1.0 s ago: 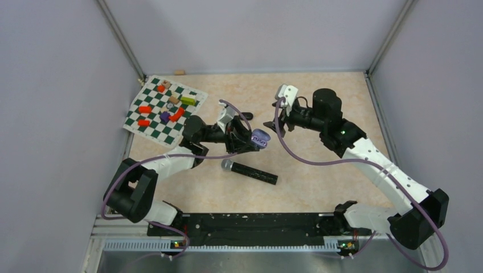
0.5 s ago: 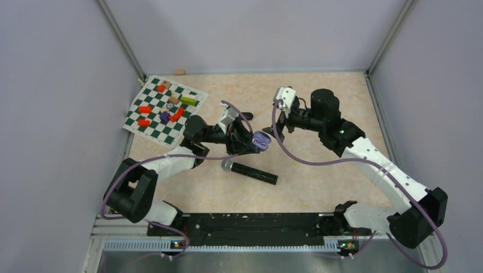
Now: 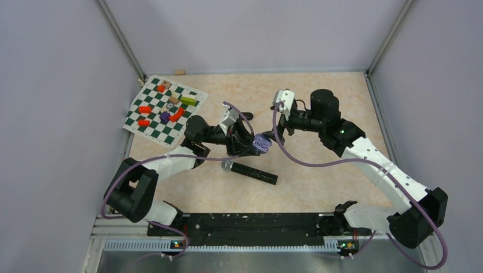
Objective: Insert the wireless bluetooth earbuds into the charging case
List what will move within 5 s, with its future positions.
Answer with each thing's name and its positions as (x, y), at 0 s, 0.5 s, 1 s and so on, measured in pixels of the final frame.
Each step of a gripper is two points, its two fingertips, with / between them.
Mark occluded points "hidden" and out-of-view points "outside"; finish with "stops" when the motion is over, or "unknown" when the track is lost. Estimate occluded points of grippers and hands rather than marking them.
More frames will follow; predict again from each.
lavender earbud charging case: (261, 143) (263, 138) (265, 131) (268, 116) (271, 109) (272, 114) stops
robot's left gripper: (262, 146)/(261, 152) (263, 146)/(261, 151) (266, 132)/(267, 137) (269, 117)/(273, 118) (269, 116)/(274, 115) (272, 118)/(278, 117) (272, 119)/(278, 119) (270, 120)/(282, 118) (269, 121)/(282, 119) (265, 121)/(279, 120) (262, 119)/(276, 119)
robot's right gripper: (262, 133)/(270, 109) (263, 137)/(269, 111) (282, 104)/(302, 84) (303, 86)/(330, 74) stops

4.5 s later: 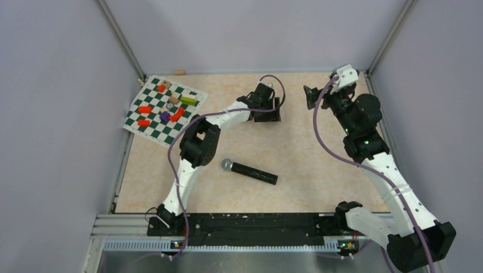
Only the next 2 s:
robot's left gripper: (266, 121)/(279, 120) (262, 121)/(276, 121) (242, 80)/(264, 86) (179, 106)/(201, 113) (173, 121)/(195, 128)
robot's right gripper: (305, 85)/(332, 74) (306, 85)/(333, 74) (303, 90)/(328, 77) (314, 106)/(340, 94) (315, 123)/(341, 112)

